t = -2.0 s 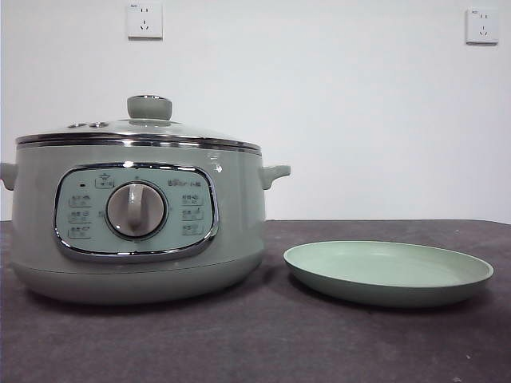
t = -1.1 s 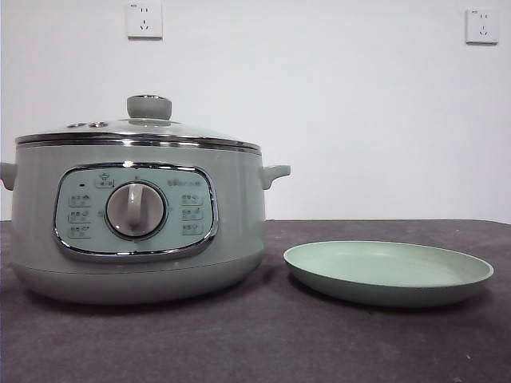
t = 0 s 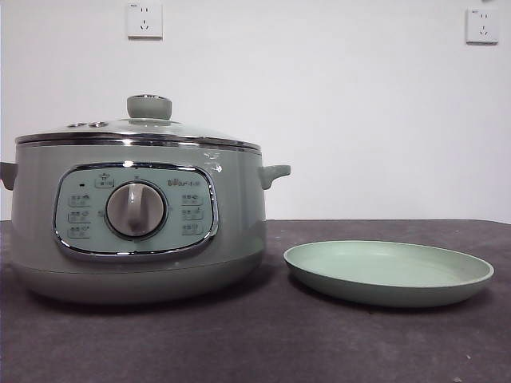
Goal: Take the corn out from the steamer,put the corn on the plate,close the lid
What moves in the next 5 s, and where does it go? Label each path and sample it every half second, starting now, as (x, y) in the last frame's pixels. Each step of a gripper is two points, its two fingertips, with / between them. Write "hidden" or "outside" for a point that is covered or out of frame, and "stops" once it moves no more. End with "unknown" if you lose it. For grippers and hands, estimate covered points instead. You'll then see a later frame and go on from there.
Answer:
glass steamer lid with knob: (139, 130) (139, 130) (139, 130) (139, 130) (140, 130) (128, 66) hidden hidden hidden hidden (83, 1)
left gripper: outside (34, 57)/(77, 10) (101, 73)/(152, 37) (126, 108)/(169, 90) (139, 121)/(172, 111) (121, 48)/(148, 44) outside outside outside outside outside
right gripper: outside (436, 5)/(492, 58) (436, 5)/(492, 58) (436, 5)/(492, 58) (436, 5)/(492, 58) (400, 1)/(446, 54) (285, 5)/(335, 73) (145, 83)/(211, 117) (116, 194)/(179, 201) (199, 149)/(222, 145) (343, 96)/(370, 79)

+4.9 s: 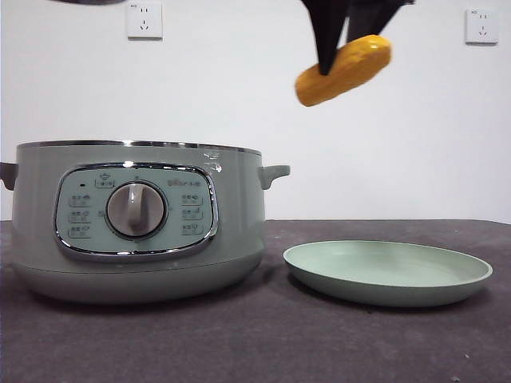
glass steamer lid with knob: (84, 0) (80, 3) (83, 3) (84, 3) (90, 9) (116, 48) (139, 115) (140, 128) stops
yellow corn cob: (343, 71) (414, 144) (387, 216) (399, 249) (402, 261) stops
left gripper: outside outside outside outside outside (120, 35)/(149, 27) (145, 100)/(176, 95) (141, 117)/(173, 110) (130, 107)/(178, 98) (124, 101)/(181, 92) outside
right gripper: (324, 74)/(351, 57) (389, 150)/(415, 133) (367, 218)/(391, 209) (380, 252)/(403, 243) (377, 234)/(426, 228) (392, 138)/(446, 140) (430, 102)/(486, 106) (434, 105)/(490, 108) (434, 105)/(490, 108) (440, 102)/(486, 105) (457, 81)/(472, 81)

